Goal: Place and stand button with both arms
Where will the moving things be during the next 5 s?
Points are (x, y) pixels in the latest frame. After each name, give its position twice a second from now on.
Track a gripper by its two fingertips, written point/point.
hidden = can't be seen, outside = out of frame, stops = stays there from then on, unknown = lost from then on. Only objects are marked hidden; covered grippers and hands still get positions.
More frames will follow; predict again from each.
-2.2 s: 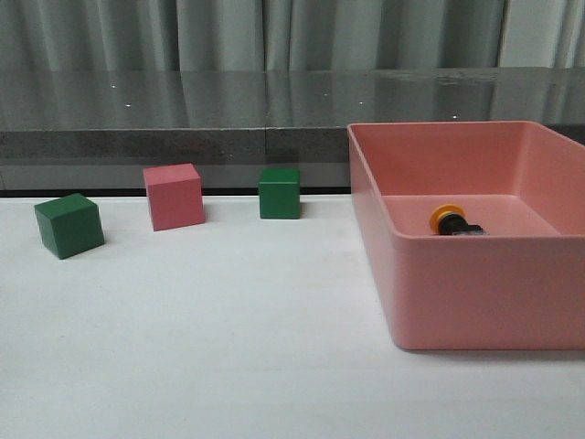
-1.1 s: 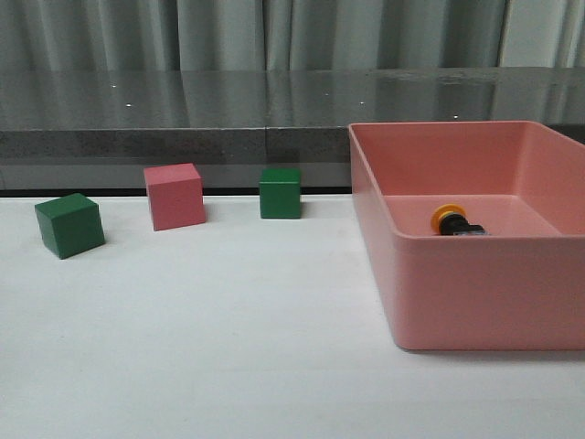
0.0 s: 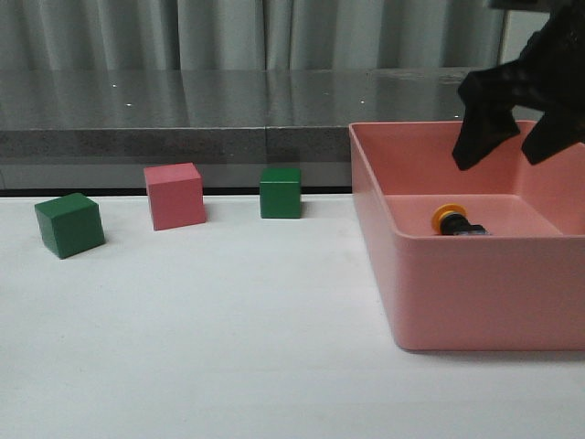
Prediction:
yellow-capped push button: (460, 226) (460, 226) (460, 227) (358, 244) (255, 261) (174, 277) (175, 291) stops
robot's right gripper: (469, 152)/(524, 150) (455, 225)/(507, 222) (456, 239)/(487, 237) (385, 88)/(414, 89) (199, 192)/(213, 171) (182, 296)/(191, 269) (175, 302)/(192, 254) (247, 74)/(249, 72) outside outside outside

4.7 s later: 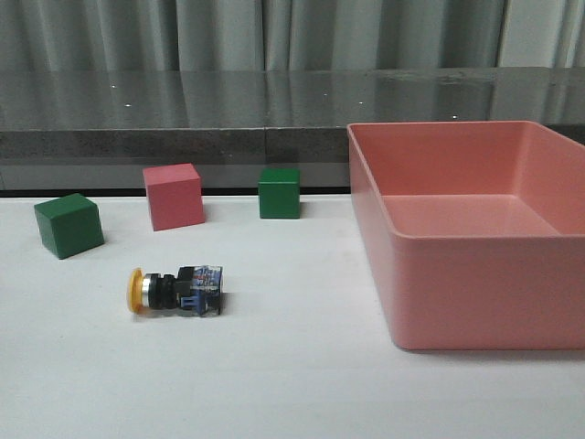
yellow-capped push button: (175, 291) (175, 291) (175, 291) (175, 291) (175, 291) (175, 291) (175, 291) (175, 291) (175, 291) (170, 268) (155, 212)
robot's left gripper: outside outside outside outside (17, 74)/(60, 80) (138, 117)/(137, 136) (159, 131)/(142, 159) (152, 198)/(134, 226) (151, 261)/(135, 283) (163, 283)/(151, 303) (184, 307)/(173, 323)

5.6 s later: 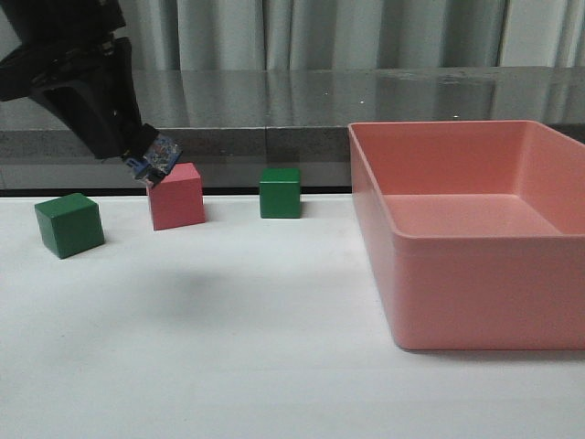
yellow-capped push button: (138, 144) (140, 199) (143, 241) (149, 251) (156, 253) stops
robot's left gripper: (126, 141)/(112, 157) (136, 178)/(118, 197) (140, 226)/(121, 245) (143, 237)/(125, 256) (146, 239)/(127, 259) (191, 205)/(167, 245) (161, 96)/(167, 121) outside outside stops

